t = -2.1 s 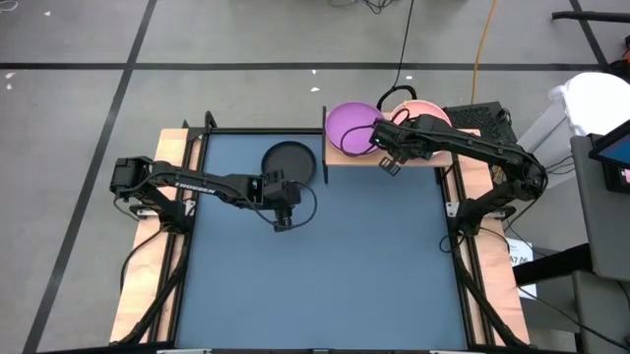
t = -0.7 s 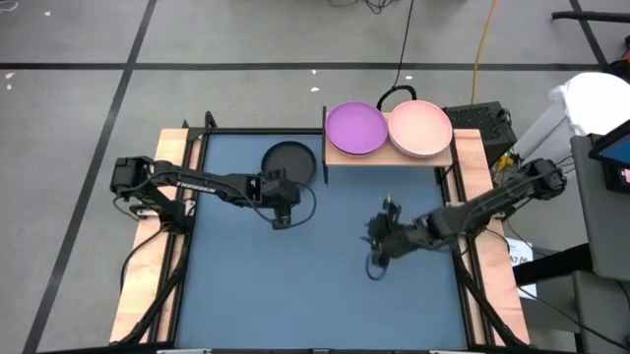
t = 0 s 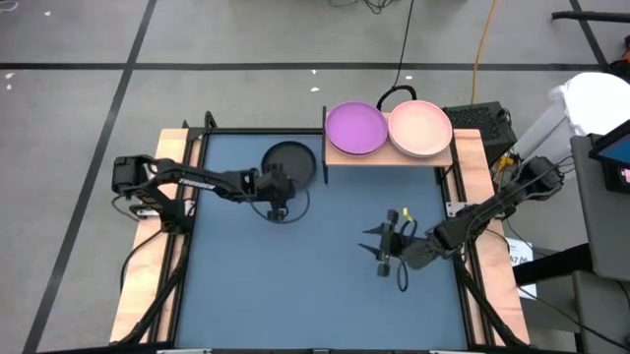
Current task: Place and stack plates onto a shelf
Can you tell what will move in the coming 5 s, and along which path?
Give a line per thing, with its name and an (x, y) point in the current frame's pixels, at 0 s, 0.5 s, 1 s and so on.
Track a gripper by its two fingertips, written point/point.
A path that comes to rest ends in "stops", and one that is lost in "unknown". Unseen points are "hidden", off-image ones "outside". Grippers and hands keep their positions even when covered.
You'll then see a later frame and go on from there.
black plate: (288, 164) (286, 163) (284, 161) (286, 158) (287, 137) (293, 106) (323, 98) (355, 104) (360, 111) (358, 120) (357, 122)
robot's left gripper: (290, 186)/(290, 196) (284, 183)/(285, 193) (282, 185)/(282, 189) (284, 186)/(284, 187) (285, 167)/(285, 168) (290, 140)/(290, 140) (313, 132)/(313, 133) (348, 136)/(348, 136) (346, 139)/(346, 140) (348, 146)/(348, 146) (347, 146)/(346, 147)

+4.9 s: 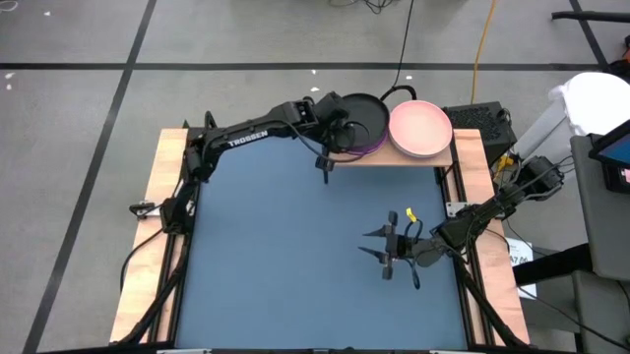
robot's left gripper: (348, 146)/(347, 147) (347, 146)/(346, 147) (349, 142)/(347, 149) (344, 136)/(342, 146) (330, 184)/(325, 193) (323, 200)/(322, 210) (307, 193)/(307, 203) (305, 189)/(306, 199) (299, 190)/(299, 193) (269, 186)/(269, 186) (263, 187)/(263, 187)
robot's right gripper: (359, 246)/(360, 235) (359, 246)/(360, 235) (359, 246)/(360, 235) (359, 246)/(360, 235) (363, 225)/(367, 215) (376, 159)/(376, 159) (372, 141)/(372, 141) (373, 140)/(373, 140) (370, 159)/(370, 159) (367, 191)/(367, 191) (368, 203)/(368, 203)

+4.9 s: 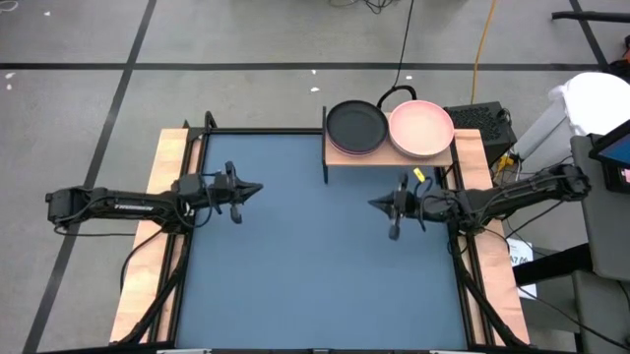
robot's left gripper: (263, 187)/(263, 187) (260, 187)/(260, 187) (257, 191)/(257, 191) (257, 193)/(257, 193) (257, 190)/(257, 190) (257, 192)/(257, 192) (252, 203)/(252, 203) (247, 200)/(247, 200) (247, 210)/(247, 210) stops
robot's right gripper: (368, 200)/(368, 200) (375, 210)/(375, 210) (386, 219)/(386, 219) (388, 219)/(388, 219) (394, 223)/(394, 223) stops

